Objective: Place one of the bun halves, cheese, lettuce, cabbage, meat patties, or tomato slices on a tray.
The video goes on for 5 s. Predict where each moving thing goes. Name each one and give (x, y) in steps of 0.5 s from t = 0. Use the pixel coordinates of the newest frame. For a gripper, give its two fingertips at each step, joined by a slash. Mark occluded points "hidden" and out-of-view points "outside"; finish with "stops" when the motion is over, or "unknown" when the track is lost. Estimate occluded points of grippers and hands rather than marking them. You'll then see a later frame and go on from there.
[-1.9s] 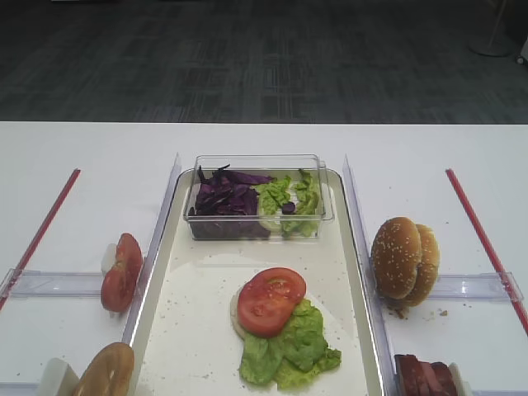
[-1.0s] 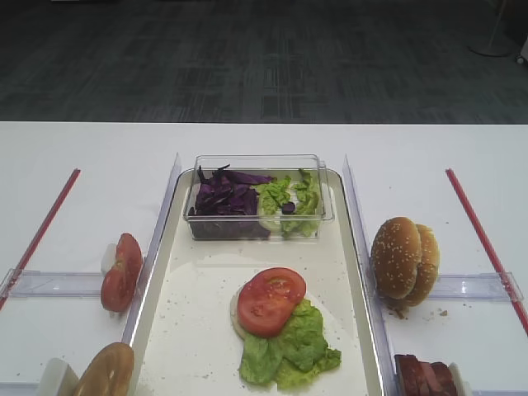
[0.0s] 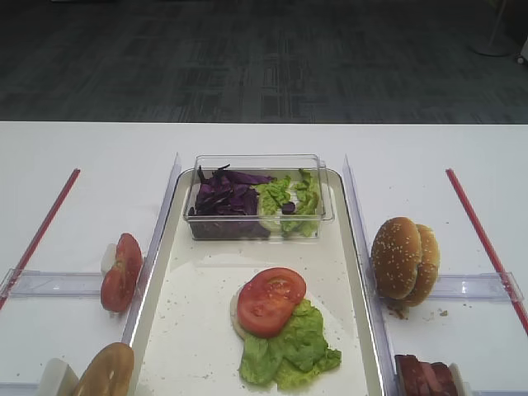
robot's right gripper: outside outside outside outside outside outside outside (483, 359)/outside (397, 353)/(474, 350) (346, 368)/(424, 362) (340, 374)/(409, 371)

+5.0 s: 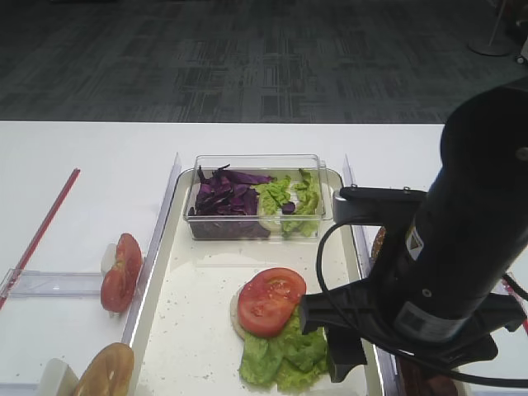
round meat slice: (410, 382) (410, 382) (410, 382) (410, 382) (410, 384) (412, 383) (416, 378) (419, 372) (417, 343) (426, 296) (404, 271)
robot's right gripper: (340, 374)/(409, 371) (347, 374)/(407, 371) (353, 389)/(412, 383) (362, 389)/(411, 382) (385, 388)/(405, 385) (394, 388)/(407, 385) (402, 375)/(415, 373) (410, 363)/(424, 361) (406, 332)/(420, 331) (416, 284)/(429, 283) (398, 260)/(410, 259)

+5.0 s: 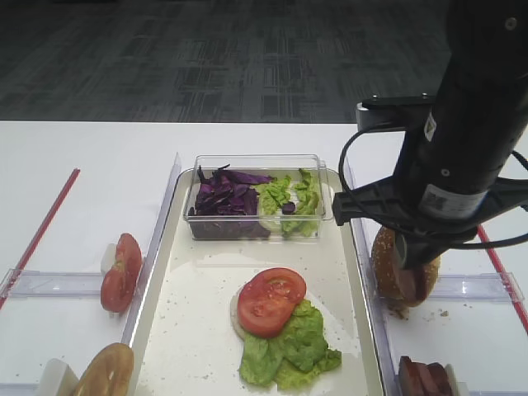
round meat slice: (411, 272) (330, 256) (281, 256) (257, 270) (261, 265) (263, 275) (262, 287) (270, 293) (276, 298) stops
robot's right gripper: (400, 261)/(412, 259) (318, 242)/(329, 242) (255, 223)/(265, 226) (243, 256)/(253, 258) (267, 249)/(276, 252) (262, 263)/(270, 266) (261, 274)/(269, 276) (257, 278)/(284, 286) (257, 283)/(299, 294) (255, 268)/(298, 279) (250, 221)/(295, 235)

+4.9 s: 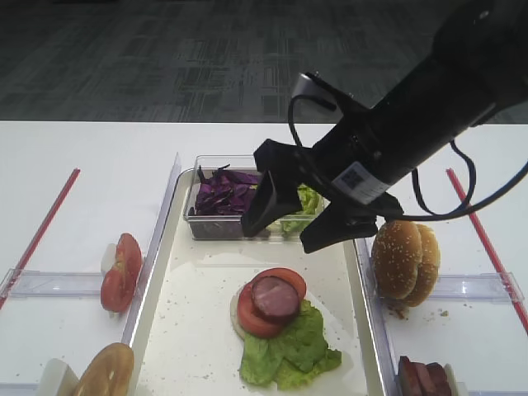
robot's right gripper: (251, 227)/(295, 241) (259, 194)/(307, 209) (345, 220)/(396, 218) (410, 227)/(465, 217) outside outside outside outside outside stops

